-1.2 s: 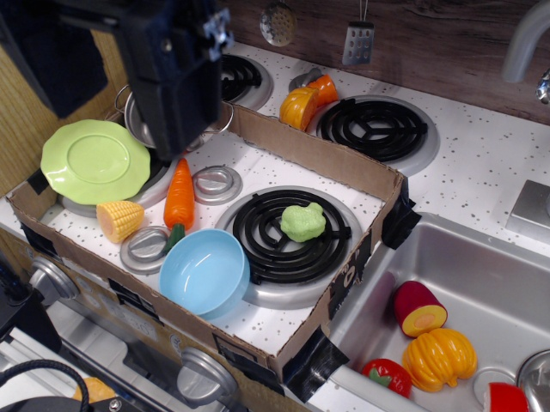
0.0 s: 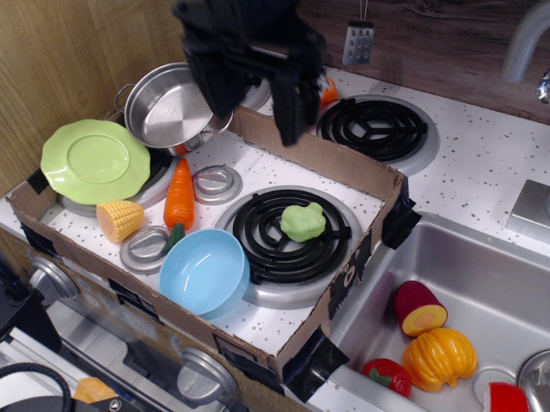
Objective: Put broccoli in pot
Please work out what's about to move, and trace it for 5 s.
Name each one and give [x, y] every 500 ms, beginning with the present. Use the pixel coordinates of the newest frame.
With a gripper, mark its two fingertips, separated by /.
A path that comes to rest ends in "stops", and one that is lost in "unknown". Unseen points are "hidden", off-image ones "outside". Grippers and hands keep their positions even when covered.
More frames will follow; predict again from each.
green toy broccoli: [303, 221] [303, 221] [303, 221] [303, 221] [297, 203] [289, 180] [281, 157] [230, 99] [183, 62] [184, 90] [177, 112]
black robot gripper: [223, 115]/[290, 142] [248, 160]/[307, 183] [260, 192]/[315, 216] [263, 221]/[317, 246] [262, 207]/[310, 232] [262, 183]/[303, 206] [261, 158]/[296, 180] [216, 101]/[246, 120] [169, 58]/[197, 76] [166, 69]/[192, 89] [170, 66]/[196, 91]

